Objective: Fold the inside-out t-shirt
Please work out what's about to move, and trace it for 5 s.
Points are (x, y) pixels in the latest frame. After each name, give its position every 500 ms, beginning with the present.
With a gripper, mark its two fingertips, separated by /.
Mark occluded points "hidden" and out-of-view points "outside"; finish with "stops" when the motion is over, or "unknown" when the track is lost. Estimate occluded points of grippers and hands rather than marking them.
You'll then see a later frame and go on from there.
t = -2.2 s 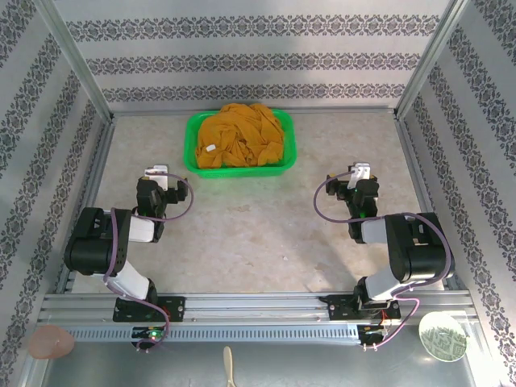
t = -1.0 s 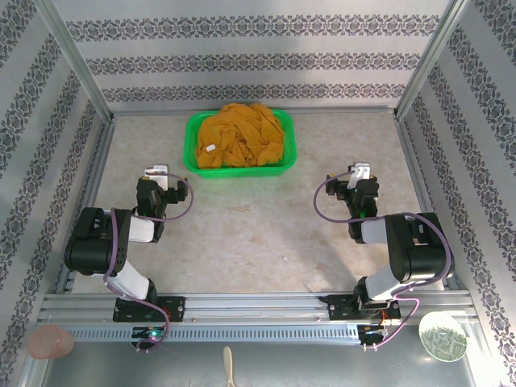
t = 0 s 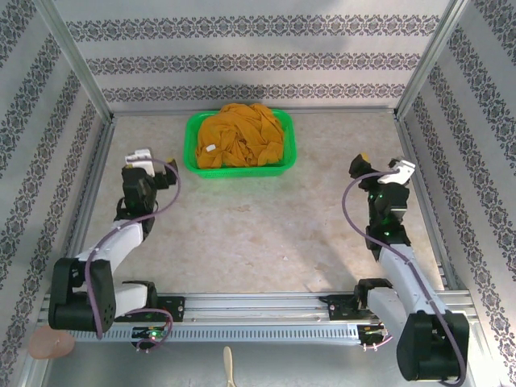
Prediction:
green plastic basket: (240, 143) (240, 143) (261, 139) (292, 140) (323, 141) (356, 143) (377, 145) (374, 148) (369, 154) (374, 155) (386, 153)
orange t-shirt: (240, 138) (240, 138) (257, 134) (286, 134) (315, 135) (345, 137) (368, 144) (364, 149) (358, 153) (362, 152) (376, 154)
robot's left gripper: (139, 164)/(169, 161) (157, 143)/(181, 131) (211, 153)/(234, 146) (212, 178)/(237, 170) (196, 195)/(218, 183) (195, 195)/(217, 183) (217, 196)/(239, 186) (231, 193)/(254, 185) (232, 193)/(255, 184) (227, 192)/(250, 183) (225, 191)/(247, 181)
robot's right gripper: (364, 154)/(391, 166) (341, 150)/(364, 162) (334, 162)/(357, 173) (291, 149)/(316, 153) (260, 163)/(283, 156) (331, 178)/(355, 181) (337, 154)/(362, 164) (307, 141)/(326, 149) (313, 174)/(333, 180) (264, 176)/(285, 177) (310, 178)/(330, 183)

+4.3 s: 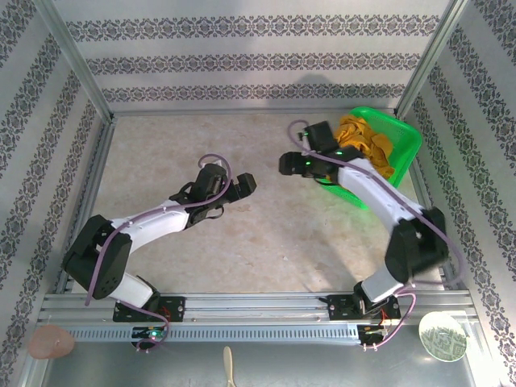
green plastic basket: (369, 156) (381, 154) (393, 152) (402, 151) stops
orange t-shirt: (357, 152) (370, 153) (384, 154) (393, 155) (388, 154) (360, 162) (326, 173) (292, 183) (285, 185) stops
robot's left gripper: (230, 191)/(252, 182) (225, 190)/(247, 181) (224, 193)/(246, 183) (225, 196)/(247, 186) (228, 199)/(249, 191) (223, 190)/(246, 183) (208, 185)/(232, 176) (209, 188)/(234, 180) (232, 200)/(255, 197) (263, 211)/(286, 212) (279, 216)/(292, 216)
robot's right gripper: (284, 166)/(305, 169) (286, 172)/(307, 175) (333, 175)/(353, 184) (336, 124)/(358, 136) (365, 135)/(386, 147) (376, 116)/(377, 116) (339, 70)/(340, 70) (270, 131)/(285, 135) (311, 143)/(328, 149) (322, 174)/(338, 183) (326, 210)/(338, 219)

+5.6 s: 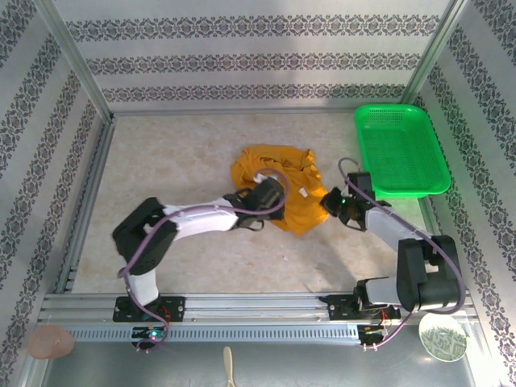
orange t-shirt: (282, 185) (219, 158) (242, 167) (254, 178) (256, 180) (256, 180) (257, 160) (258, 136) (292, 167) (308, 170) (311, 170)
robot's left gripper: (279, 207)/(279, 207) (229, 107)/(229, 107) (235, 121)/(236, 121) (276, 153)/(277, 153) (221, 165)/(235, 156) (203, 203)/(218, 192) (209, 182)/(209, 182) (175, 101)/(175, 101) (173, 129)/(184, 116) (250, 199)/(266, 193) (295, 213)/(309, 207)
robot's right gripper: (322, 203)/(323, 203) (324, 116)/(332, 124) (262, 202)/(277, 199) (288, 184)/(306, 185) (298, 193)/(318, 198) (290, 196)/(308, 202) (297, 180)/(297, 180) (339, 101)/(339, 102) (332, 121)/(332, 122) (329, 127)/(329, 127) (330, 127)/(330, 127)

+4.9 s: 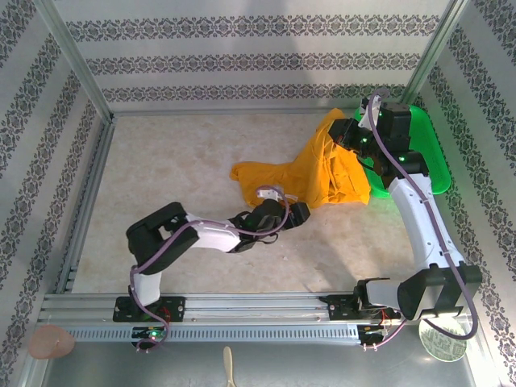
orange t-shirt: (311, 170) (311, 170) (284, 157) (244, 160) (246, 183) (247, 189) (248, 187) (251, 187) (265, 178) (281, 165) (277, 169)
robot's left gripper: (292, 214)/(307, 209) (308, 200)/(313, 196) (237, 118)/(237, 118) (211, 110)/(211, 110) (233, 144)/(233, 144) (268, 160)/(268, 160) (268, 147)/(268, 147) (267, 143)/(267, 143) (213, 139)/(229, 129) (231, 205)/(253, 203) (255, 185)/(256, 185)
robot's right gripper: (329, 127)/(330, 127) (330, 127)/(330, 127) (328, 133)/(328, 134) (311, 140)/(311, 141) (302, 148)/(314, 155) (281, 184)/(295, 189) (257, 214)/(275, 213) (253, 189)/(256, 189) (266, 125)/(266, 125) (268, 118)/(269, 118) (272, 115)/(273, 116)

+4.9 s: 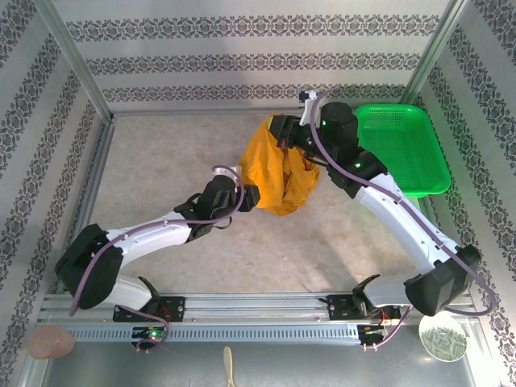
orange t-shirt: (280, 168) (266, 173) (252, 177) (238, 181) (241, 182) (244, 183) (244, 183) (244, 183) (244, 183) (252, 151) (272, 129)
robot's left gripper: (247, 191)/(258, 190) (196, 85)/(196, 85) (190, 70)/(190, 70) (307, 180)/(308, 180) (260, 183)/(275, 177) (208, 241)/(224, 234) (203, 244)/(219, 237) (203, 245)/(205, 244) (208, 240)/(208, 240) (168, 157)/(168, 157) (133, 77)/(133, 77)
robot's right gripper: (269, 119)/(270, 119) (264, 62)/(264, 62) (250, 44)/(250, 44) (308, 133)/(321, 143) (337, 171)/(352, 183) (332, 213)/(347, 225) (325, 214)/(339, 226) (308, 218)/(322, 230) (313, 223)/(320, 230) (336, 136)/(336, 136) (407, 52)/(407, 52)

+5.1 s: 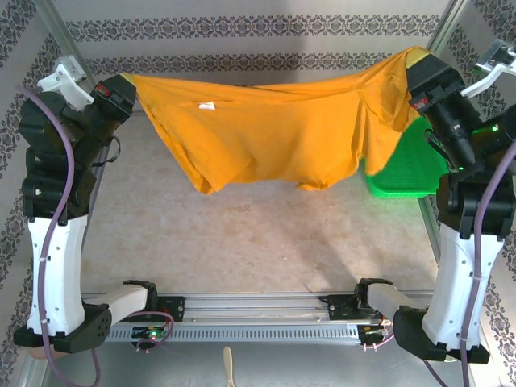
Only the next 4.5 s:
orange t-shirt: (277, 126) (275, 148) (247, 85) (253, 122) (257, 167) (256, 171) (256, 171) (255, 175) (251, 193) (255, 196)
robot's left gripper: (130, 78)/(130, 78) (161, 85)/(161, 84) (134, 9)/(135, 9) (169, 159)/(169, 159) (218, 241)/(221, 240) (197, 195)/(219, 183) (203, 160)/(221, 146) (189, 173)/(205, 157) (182, 220)/(193, 201) (203, 240)/(219, 223)
robot's right gripper: (412, 51)/(412, 52) (361, 51)/(361, 52) outside (317, 169)/(317, 170) (339, 197)/(341, 200) (333, 184)/(344, 194) (283, 185)/(294, 193) (291, 186)/(301, 196) (298, 177)/(307, 188) (299, 159)/(309, 169)

